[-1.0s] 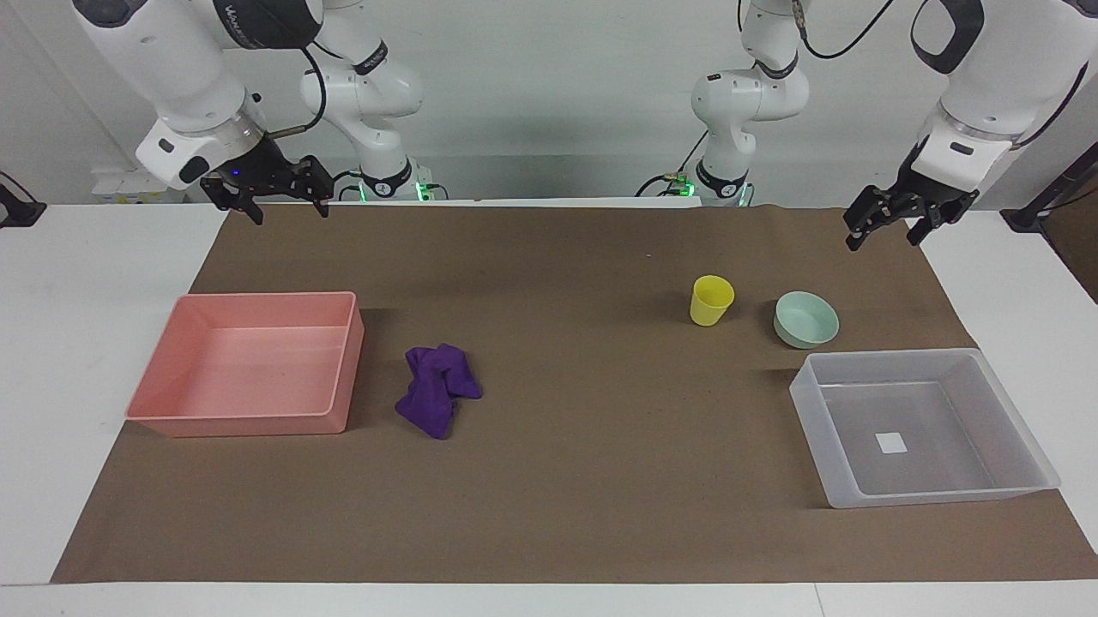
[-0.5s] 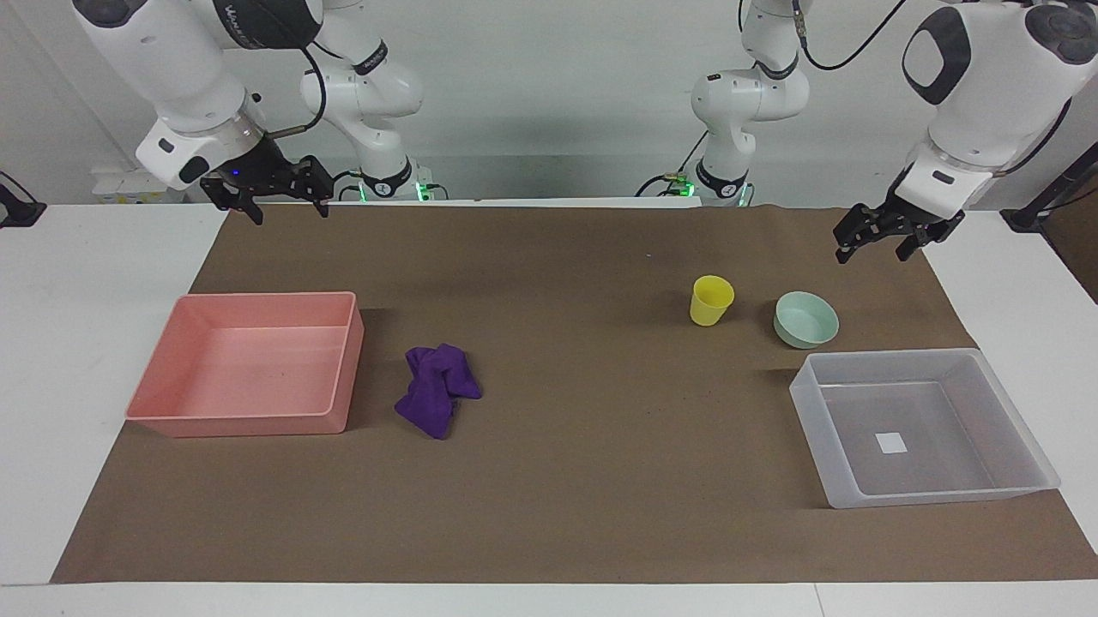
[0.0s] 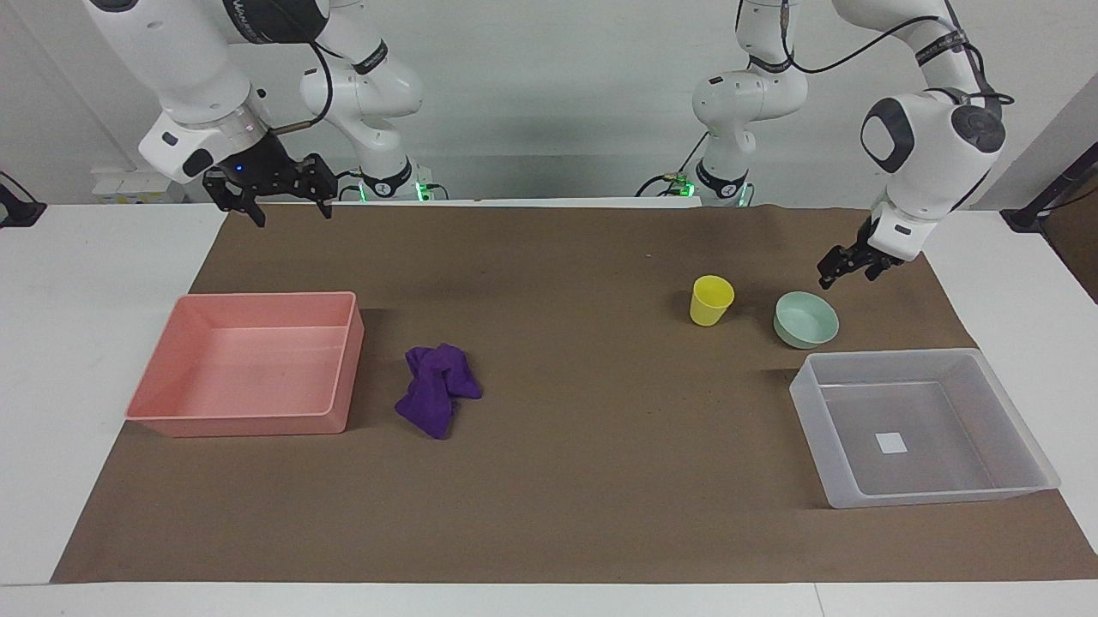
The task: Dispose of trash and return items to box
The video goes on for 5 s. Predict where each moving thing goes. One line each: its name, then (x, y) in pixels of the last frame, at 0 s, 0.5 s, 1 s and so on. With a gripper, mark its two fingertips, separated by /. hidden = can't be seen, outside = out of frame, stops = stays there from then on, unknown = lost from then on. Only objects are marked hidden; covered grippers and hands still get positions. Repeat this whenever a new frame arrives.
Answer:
purple cloth: (437, 389) (437, 389) (437, 389) (438, 393) (414, 378) (351, 340) (290, 332) (286, 348) (302, 367) stops
pale green bowl: (805, 319) (804, 319) (804, 315) (841, 292) (880, 352) (879, 420) (878, 437) stops
yellow cup: (710, 300) (710, 300) (710, 300) (710, 300) (710, 300) (710, 300) (710, 300) (710, 300) (710, 300) (717, 304) (731, 313)
robot's left gripper: (827, 285)/(869, 276) (806, 307)/(836, 298) (823, 313)/(825, 312) (870, 277)/(872, 276) (926, 383)/(927, 383) (901, 425)/(902, 425) (896, 404)/(924, 394) (775, 295)/(820, 282) (728, 291)/(767, 279) (715, 297)/(738, 289) (736, 305)/(737, 305)
robot's right gripper: (267, 224)/(328, 216) (356, 322)/(412, 308) (406, 382)/(456, 368) (422, 389)/(449, 382) (423, 377)/(427, 376) (361, 332)/(366, 332) (275, 321)/(281, 320) (278, 346)/(284, 346) (265, 345)/(309, 341) (264, 305)/(321, 295) (250, 252)/(309, 242)

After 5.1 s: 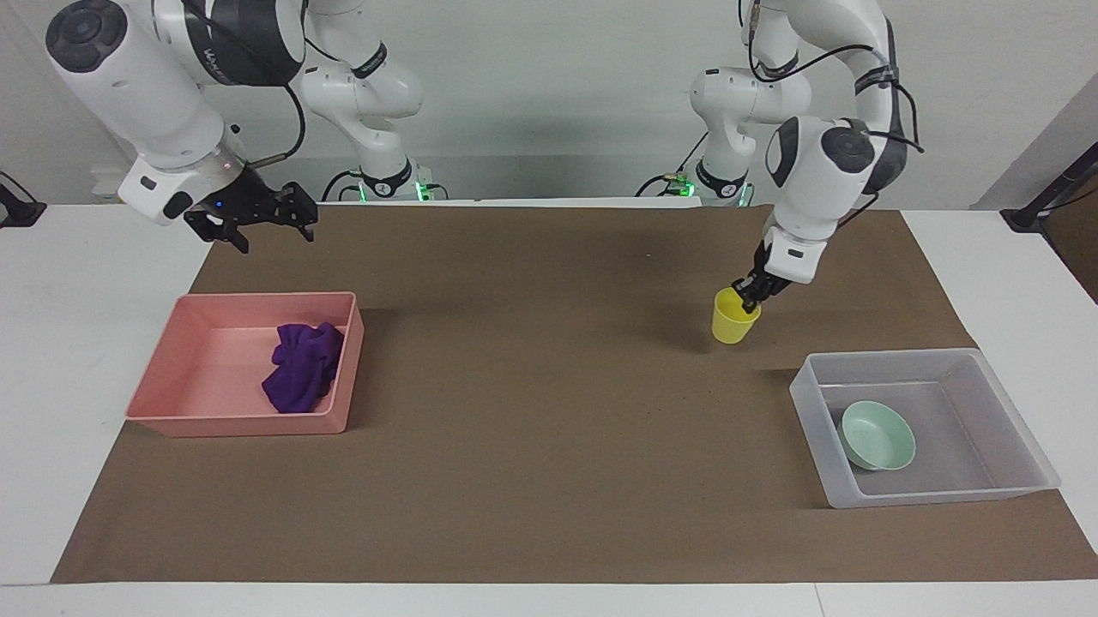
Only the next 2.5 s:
yellow cup: (734, 315) (876, 380) (896, 423) (883, 421) stops
robot's left gripper: (750, 311)/(752, 310) (906, 376)/(907, 375) (903, 409)/(904, 407) (886, 415)/(899, 399) (872, 326)/(914, 306) (874, 254)/(928, 243)

